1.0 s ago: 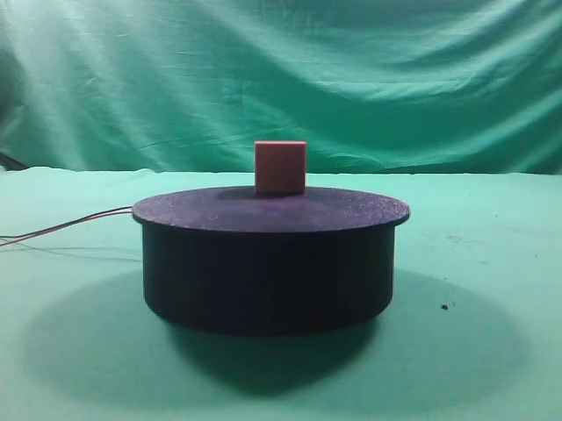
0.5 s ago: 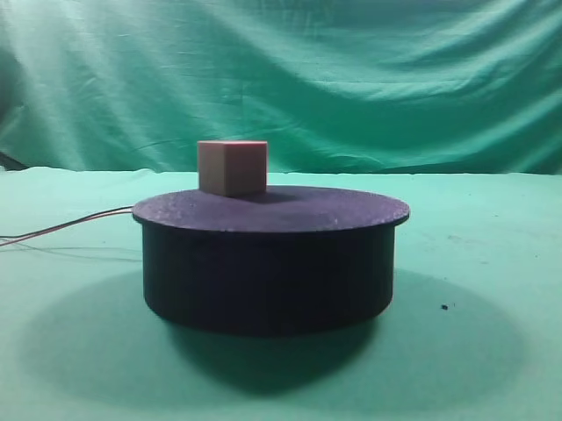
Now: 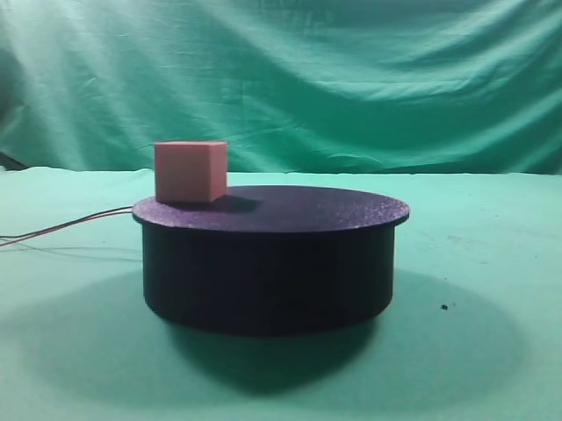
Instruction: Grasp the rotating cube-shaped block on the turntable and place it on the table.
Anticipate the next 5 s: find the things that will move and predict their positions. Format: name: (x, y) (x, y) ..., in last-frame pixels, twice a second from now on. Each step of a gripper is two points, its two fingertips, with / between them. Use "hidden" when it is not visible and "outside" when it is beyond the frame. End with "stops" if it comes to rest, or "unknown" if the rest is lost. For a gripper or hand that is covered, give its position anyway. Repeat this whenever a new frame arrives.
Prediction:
pink cube block: (191, 172) (187, 177) (241, 180) (296, 183) (342, 181) (352, 148) (408, 165) (526, 246) (527, 254) (529, 263) (530, 268)
black robot gripper: outside outside outside (487, 88)/(509, 95) (361, 67)/(464, 103) (317, 97)/(414, 124) (395, 173)/(447, 171) (522, 261)/(555, 241) outside outside outside

